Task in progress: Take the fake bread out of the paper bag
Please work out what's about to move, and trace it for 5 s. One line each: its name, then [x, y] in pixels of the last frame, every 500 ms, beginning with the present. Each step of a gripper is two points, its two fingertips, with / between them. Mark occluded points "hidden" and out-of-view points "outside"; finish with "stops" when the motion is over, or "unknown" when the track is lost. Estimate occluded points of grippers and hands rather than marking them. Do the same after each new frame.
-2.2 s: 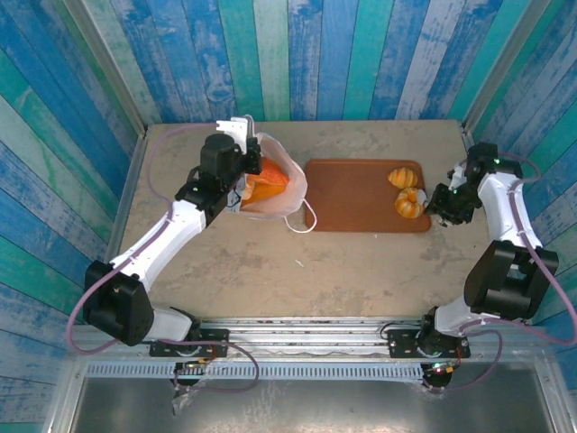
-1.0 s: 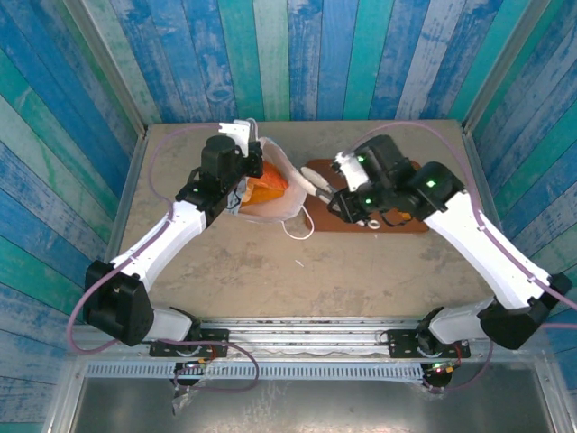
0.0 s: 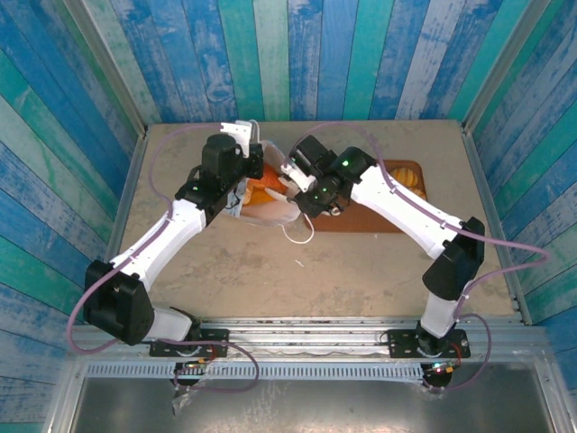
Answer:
white-tipped metal tongs: [301, 198] [298, 194] [295, 193] [293, 192] [300, 195] [313, 202] [336, 207] [367, 209] [381, 211] [383, 209] [384, 207]
reddish-orange wedge bread: [266, 179] [266, 179] [266, 179] [265, 178] [265, 176] [269, 175] [297, 173] [339, 170] [368, 179] [375, 189] [378, 193]
robot's left gripper: [260, 146]/[260, 146] [261, 147]/[261, 147] [261, 147]/[261, 147] [261, 148]/[261, 148] [258, 143]/[258, 143] [255, 139]/[255, 139] stops
robot's right gripper: [302, 209]/[313, 199] [302, 204]/[312, 192] [299, 204]/[309, 192] [299, 202]/[306, 194] [301, 202]/[308, 195] [314, 210]/[321, 204] [329, 223]/[336, 217] [360, 218]/[368, 213] [386, 226]/[395, 223] [385, 229]/[393, 226] [387, 224]/[395, 221]

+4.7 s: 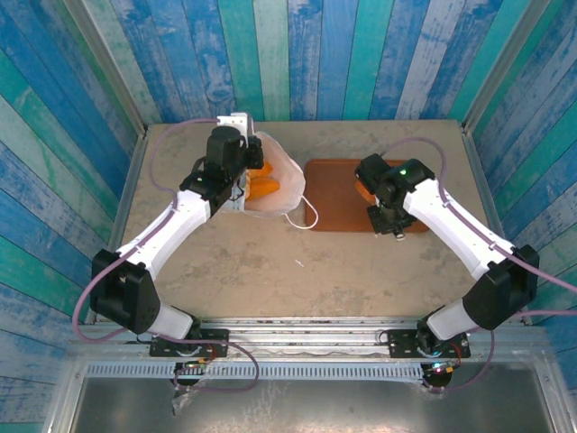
white-tipped metal tongs: [383, 208] [385, 206] [387, 208] [389, 211] [392, 215] [389, 215] [385, 214] [376, 215] [369, 216] [368, 219] [373, 221]
reddish-orange wedge bread: [376, 191] [378, 194] [381, 198] [382, 203] [379, 210] [377, 213] [377, 215] [379, 215] stops
robot's right gripper: [387, 228]/[395, 225] [389, 225]/[397, 222] [393, 230]/[401, 227] [394, 231]/[401, 228] [391, 237]/[403, 232] [391, 232]/[404, 228] [382, 223]/[393, 221] [370, 224]/[377, 223] [362, 225]/[368, 224] [365, 227]/[371, 226] [368, 228]/[375, 228]

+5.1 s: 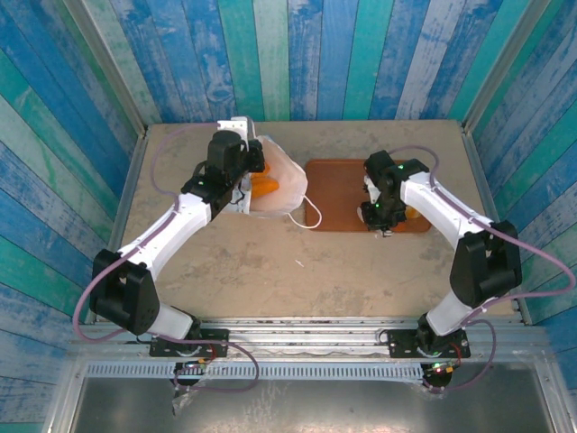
white paper bag: [260, 179] [258, 181] [256, 184] [253, 190] [249, 194] [246, 196] stops
white-tipped metal tongs: [374, 221] [360, 217] [344, 213] [319, 214] [293, 220] [283, 219] [277, 218] [276, 216] [269, 221] [266, 222] [264, 223]
yellow ridged bread: [256, 169] [255, 170] [255, 171] hidden hidden hidden [255, 179] stops
long orange bread: [259, 187] [258, 189] [256, 191] [253, 192] [251, 194] stops
robot's left gripper: [257, 142]/[257, 142] [256, 144]/[256, 144] [255, 150]/[255, 150] [258, 154]/[258, 154] [261, 164]/[261, 164] stops
robot's right gripper: [370, 229]/[377, 228] [361, 232]/[368, 231] [343, 216]/[351, 215] [307, 222]/[315, 221] [288, 227]/[299, 227] [279, 227]/[291, 229] [271, 226]/[282, 228] [270, 221]/[281, 223] [264, 228]/[276, 230] [258, 228]/[269, 230] [256, 227]/[267, 230]

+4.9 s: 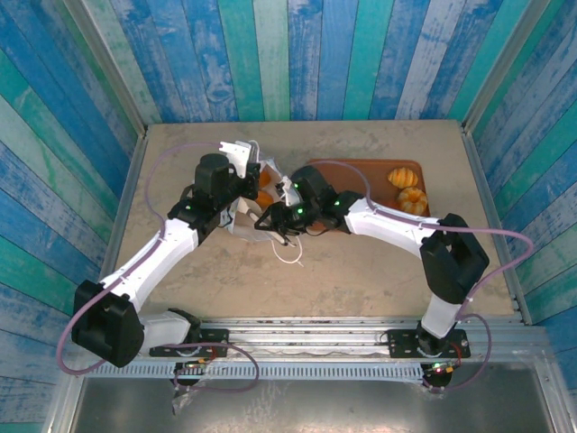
white paper bag: [242, 198] [242, 198] [243, 195] [245, 192] [248, 188] stops
white-tipped metal tongs: [263, 222] [266, 224] [283, 226] [304, 225] [336, 212] [366, 195] [390, 191] [396, 189] [399, 190] [401, 192] [403, 193]
pale twisted bread roll: [236, 200] [238, 200] [250, 203] [265, 202] [295, 178] [334, 168] [364, 174] [372, 175] [375, 175] [379, 176] [381, 176]
robot's left gripper: [260, 166]/[260, 166] [259, 166]/[259, 166] [250, 162]/[250, 162] [248, 158]/[248, 158] [249, 152]/[249, 152] [250, 153]/[250, 153] stops
robot's right gripper: [256, 227]/[268, 230] [260, 229]/[268, 230] [274, 226]/[282, 226] [298, 234]/[305, 232] [332, 220]/[339, 218] [362, 202]/[369, 201] [386, 197]/[393, 197] [393, 195]/[400, 196] [394, 195]/[402, 196] [397, 196]/[407, 197] [397, 199]/[406, 201]

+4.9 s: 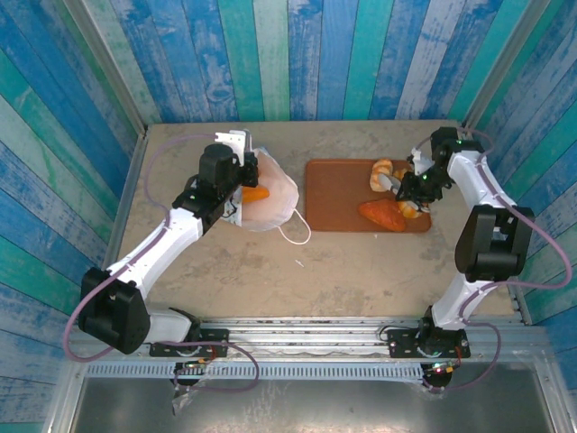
white paper bag: [251, 189] [251, 189] [251, 189] [251, 189] [251, 190] [252, 190] [248, 193] [243, 199] stops
white-tipped metal tongs: [403, 193] [401, 196] [406, 195] [408, 190] [380, 201] [330, 226] [296, 232] [281, 224] [269, 219] [261, 215] [255, 207]
yellow ridged bread: [248, 174] [248, 174] [250, 174] [250, 174] [251, 174] [252, 175] [254, 178] [259, 183] stops
robot's left gripper: [253, 155]/[253, 155] [253, 155]/[253, 155] [254, 155]/[254, 155] [254, 155]/[254, 155] [254, 155]/[254, 155] [256, 155]/[256, 155] [256, 159]/[256, 159] [260, 169]/[260, 169] [262, 169]/[262, 169] [261, 169]/[261, 169] [261, 163]/[261, 163]
robot's right gripper: [397, 199]/[407, 201] [395, 201]/[404, 203] [399, 201]/[411, 204] [402, 196]/[414, 199] [374, 201]/[385, 202] [325, 233]/[336, 231] [292, 242]/[303, 238] [277, 233]/[289, 230] [263, 227]/[275, 224] [255, 219]/[267, 217] [251, 212]/[263, 210]

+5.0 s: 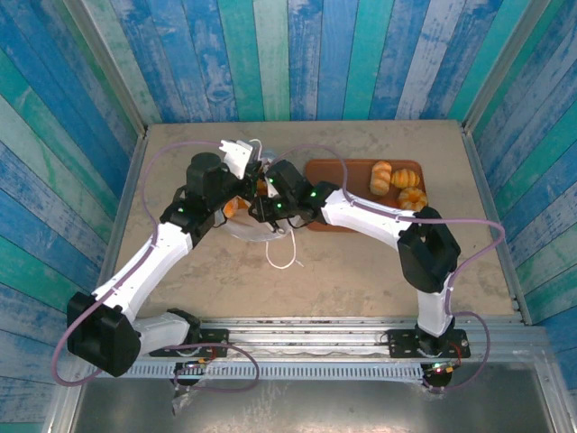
white-tipped metal tongs: [255, 207] [257, 204] [258, 201] [253, 198] [252, 201] [254, 204] [262, 205] [279, 207] [300, 207] [336, 209] [374, 209]
yellow ridged bread: [257, 183] [257, 183] [257, 182] [254, 181] [253, 180] [254, 179] [256, 176] [261, 176] [266, 175] [294, 171] [337, 169]
oval sesame bread: [229, 204] [229, 204] [229, 204] [228, 203] [227, 202] [228, 203] [231, 204] [237, 206] [248, 209] stops
robot's left gripper: [261, 163]/[261, 163] [261, 163]/[261, 163] [262, 163]/[262, 163] [258, 161]/[258, 161] [258, 161]/[258, 161] [258, 161]/[258, 161] [255, 157]/[255, 157] [251, 155]/[251, 155] stops
robot's right gripper: [251, 212]/[263, 210] [253, 210]/[265, 209] [255, 209]/[267, 208] [248, 206]/[262, 204] [245, 211]/[258, 209] [248, 212]/[256, 210] [254, 212]/[261, 210] [275, 213]/[282, 211] [296, 215]/[303, 213] [331, 219]/[339, 216] [370, 217]/[378, 214]

